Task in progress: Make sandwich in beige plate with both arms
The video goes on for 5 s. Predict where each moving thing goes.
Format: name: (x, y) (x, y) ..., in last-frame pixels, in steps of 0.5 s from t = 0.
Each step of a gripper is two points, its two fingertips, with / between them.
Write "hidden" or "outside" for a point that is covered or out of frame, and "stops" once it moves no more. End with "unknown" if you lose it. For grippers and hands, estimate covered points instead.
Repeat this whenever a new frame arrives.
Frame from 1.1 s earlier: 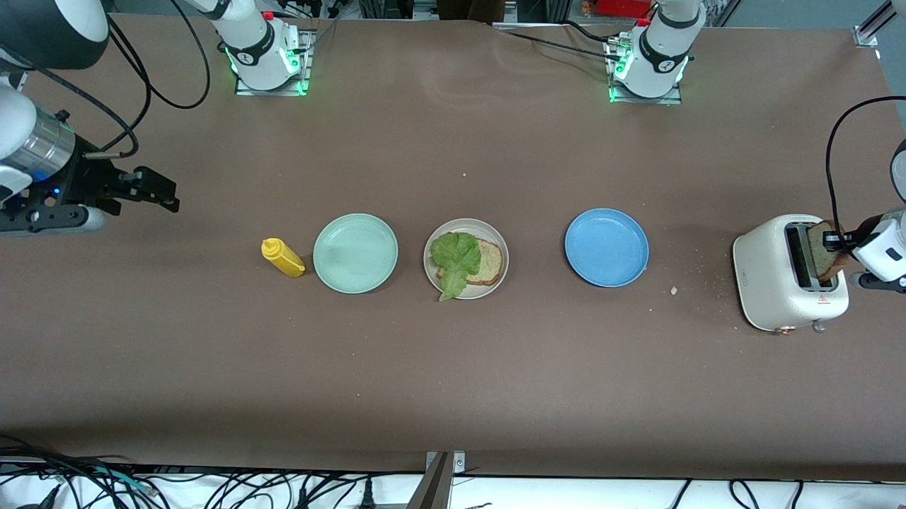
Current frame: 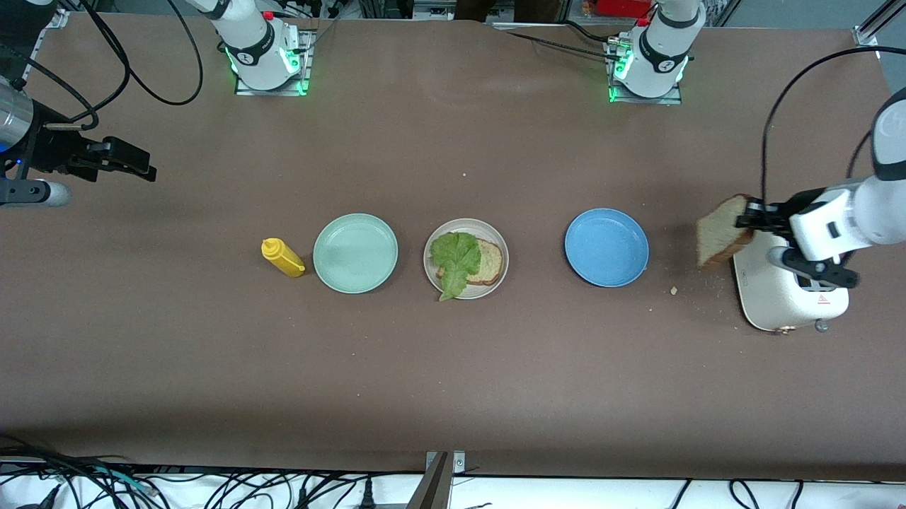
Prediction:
toasted bread slice: (723, 232) (595, 226) (502, 230) (471, 235) (462, 239) (465, 244) stops
robot's left gripper: (734, 221)/(738, 223) (609, 218)/(611, 219) (506, 225)/(508, 226) (477, 234)/(478, 236) (477, 237)/(479, 239) (481, 238)/(488, 249) (500, 249)/(509, 267) (538, 243)/(552, 267) (596, 229)/(622, 257) (672, 213)/(720, 234) (734, 181)/(792, 195)
robot's right gripper: (98, 176)/(152, 176) (107, 175)/(162, 174) (102, 169)/(158, 170) (105, 171)/(161, 172) (104, 179)/(158, 181) (105, 182)/(159, 184) (122, 176)/(174, 176) (120, 178)/(173, 178) (123, 185)/(175, 185) (115, 220)/(166, 220) (112, 221)/(164, 221)

